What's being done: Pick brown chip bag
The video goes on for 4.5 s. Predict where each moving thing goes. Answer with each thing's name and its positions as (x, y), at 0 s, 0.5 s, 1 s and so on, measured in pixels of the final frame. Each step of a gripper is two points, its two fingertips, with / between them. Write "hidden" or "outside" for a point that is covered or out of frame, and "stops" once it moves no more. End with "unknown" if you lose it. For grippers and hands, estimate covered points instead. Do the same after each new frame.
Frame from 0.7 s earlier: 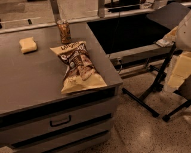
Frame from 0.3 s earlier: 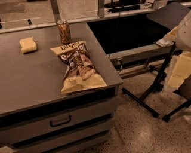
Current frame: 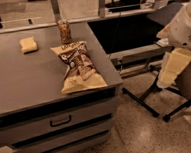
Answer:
brown chip bag: (79, 68) (79, 68) (79, 68) (79, 68) (79, 68) (79, 68) (79, 68) (80, 67) (82, 63) (84, 56)
robot gripper with yellow fingers: (161, 86)/(164, 66) (129, 69)/(131, 52) (96, 57)/(98, 44) (81, 61)/(86, 48) (76, 63)/(82, 51) (74, 65)/(80, 53) (70, 72)/(77, 59) (70, 74)/(76, 63) (77, 68)/(79, 65) (81, 60)/(83, 57)

